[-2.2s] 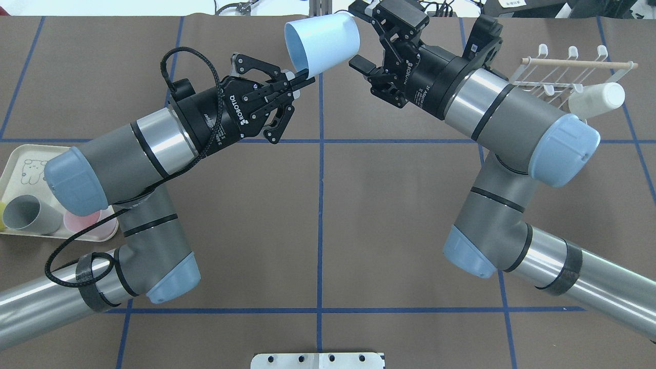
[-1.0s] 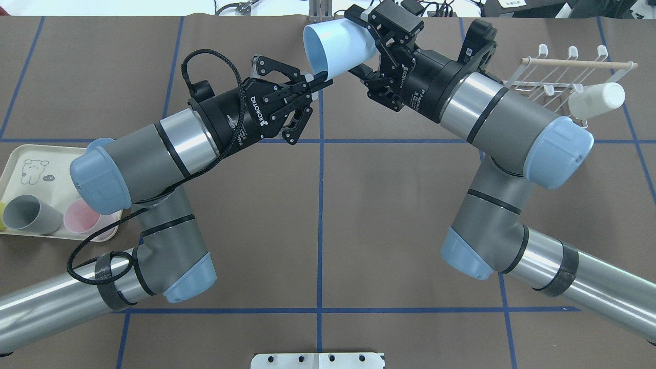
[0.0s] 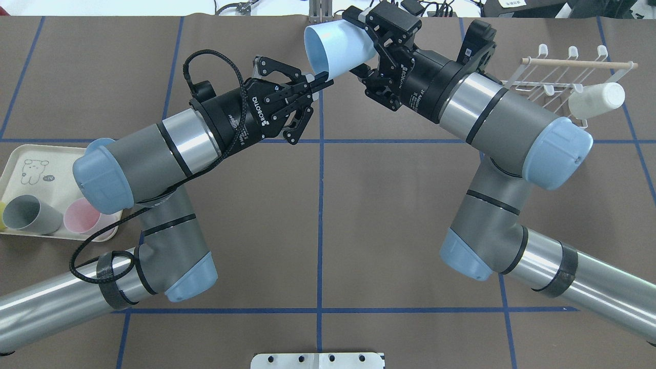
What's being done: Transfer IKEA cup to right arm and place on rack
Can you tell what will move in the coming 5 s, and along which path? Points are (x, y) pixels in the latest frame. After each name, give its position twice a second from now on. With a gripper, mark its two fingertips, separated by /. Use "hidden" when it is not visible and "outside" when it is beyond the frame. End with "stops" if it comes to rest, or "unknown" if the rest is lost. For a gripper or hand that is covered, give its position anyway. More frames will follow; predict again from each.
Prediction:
light blue cup: (340, 47) (343, 40) hidden hidden hidden hidden (638, 10) (629, 20) (621, 25) (616, 29) (614, 29)
robot's left gripper: (331, 77)/(330, 76) (332, 95)/(321, 57) (327, 103)/(310, 46) (319, 104)/(308, 51) (316, 103)/(310, 53) (314, 105)/(312, 57) (313, 107)/(313, 60) (313, 110)/(313, 63) (311, 112)/(311, 66) (308, 113)/(308, 67) (304, 116)/(304, 71)
robot's right gripper: (347, 13)/(348, 60) (347, 13)/(347, 49) outside/(372, 19) outside outside outside outside (622, 5)/outside (609, 13)/(644, 13) (603, 17)/(636, 17) (598, 17)/(631, 16)

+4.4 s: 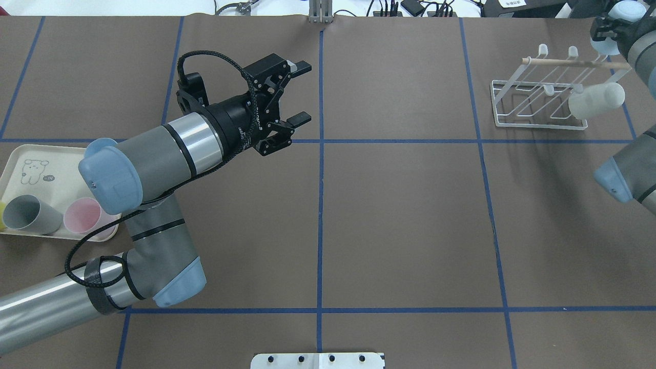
light blue cup: (616, 29) (614, 29) (612, 30) (612, 31) (610, 34) (608, 38) (602, 47) (592, 62) stops
robot's left gripper: (309, 113)/(309, 67) (305, 116)/(305, 71) (304, 116)/(304, 72) (302, 117)/(302, 73) (301, 118)/(302, 74) (302, 119)/(302, 75) (302, 118)/(302, 74) (302, 118)/(302, 74) (303, 116)/(302, 70) (288, 111)/(294, 64) (198, 93)/(219, 59)
robot's right gripper: (604, 17)/(638, 17) (598, 17)/(631, 16) (599, 20)/(632, 19) (599, 20)/(632, 19) (598, 23)/(631, 22) (596, 28)/(629, 28) (595, 32)/(627, 31) (591, 37)/(636, 36) (587, 23)/(631, 22) outside outside

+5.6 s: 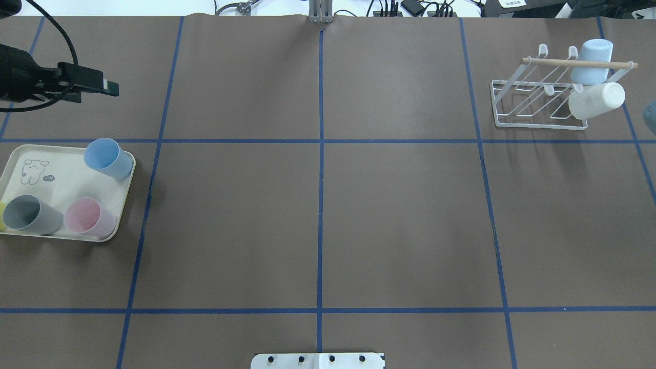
light blue cup: (109, 159) (109, 159) (109, 159) (109, 159) (109, 159) (109, 159) (109, 159) (97, 146) (71, 109) (83, 58) (144, 28)
robot's left gripper: (84, 98)/(118, 92) (56, 111)/(94, 120) (72, 131)/(107, 141) (72, 140)/(105, 153) (72, 143)/(103, 156) (81, 149)/(103, 159) (87, 153)/(106, 161) (94, 153)/(95, 153) (48, 107)/(49, 107) (54, 50)/(55, 50) (129, 42)/(129, 42)
robot's right gripper: outside/(582, 1) outside/(516, 13) outside/(500, 19) stops

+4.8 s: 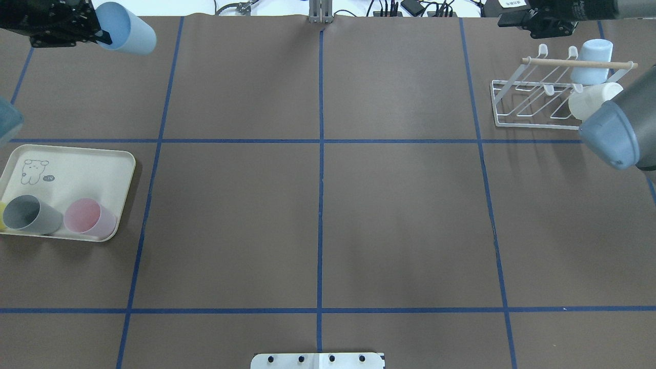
light blue cup: (125, 29) (183, 25) (211, 19) (214, 7) (214, 8) (221, 23) (237, 37) (256, 44) (267, 45) (273, 47) (281, 52)
robot's left gripper: (106, 41)/(107, 41) (174, 43)/(175, 42) (219, 44)/(219, 43) (217, 31)/(216, 30) (216, 18)/(215, 17) (226, 44)/(225, 42) (238, 66)/(237, 65) (262, 69)/(262, 68) (271, 70)/(271, 68) (277, 72)/(277, 70) (285, 77)/(284, 76)
robot's right gripper: outside/(499, 19) outside/(495, 19) outside/(450, 32) outside/(362, 47) (302, 3)/(317, 55) (298, 7)/(313, 58) (296, 10)/(311, 61) (294, 15)/(309, 65) stops

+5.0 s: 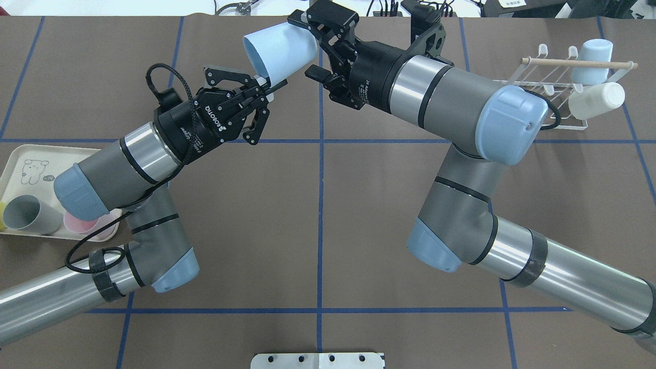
light blue cup: (281, 52) (288, 55) (292, 55) (296, 55) (296, 53) (308, 44) (358, 10) (427, 5) (503, 15) (575, 26) (596, 50)
robot's left gripper: (285, 77)/(284, 76) (294, 79)/(293, 78) (298, 79)/(297, 78) (303, 78)/(302, 77) (304, 82)/(303, 79) (308, 105)/(285, 58) (304, 104)/(281, 53) (302, 90)/(287, 40) (293, 74)/(301, 26) (269, 78)/(287, 36) (260, 85)/(278, 46)
robot's right gripper: (293, 19)/(308, 68) (293, 18)/(308, 68) (293, 18)/(308, 68) (293, 18)/(309, 68) (293, 21)/(304, 58) (305, 10)/(316, 47) outside/(362, 9) outside outside (560, 9)/(599, 17) (583, 42)/(620, 46)

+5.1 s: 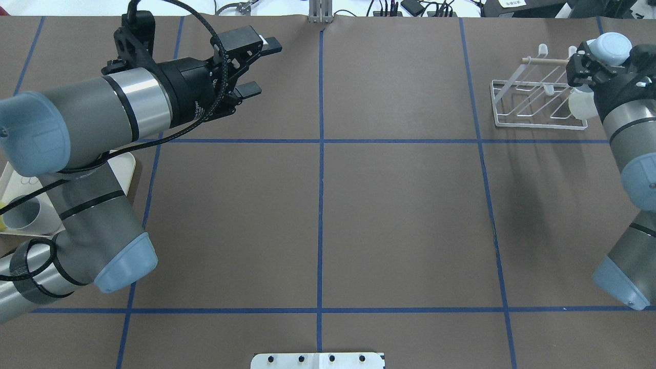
light blue cup: (601, 57) (595, 73) (593, 76) (593, 78) (594, 80) (592, 83) (584, 86) (568, 100) stops
robot's left gripper: (259, 86)/(277, 47) (259, 87)/(277, 49) (259, 88)/(277, 49) (259, 88)/(277, 50) (259, 88)/(277, 50) (258, 89)/(277, 51) (258, 90)/(276, 51) (256, 91)/(275, 53) (251, 92)/(271, 55) (215, 103)/(243, 76) (150, 118)/(185, 107)
robot's right gripper: (583, 49)/(619, 52) (579, 62)/(613, 64) (574, 66)/(608, 66) (577, 69)/(611, 70) (580, 71)/(614, 71) (577, 73)/(610, 74) (572, 75)/(604, 75) (564, 76)/(609, 77) (566, 63)/(610, 64) (575, 64)/(618, 64) (559, 64)/(592, 71)

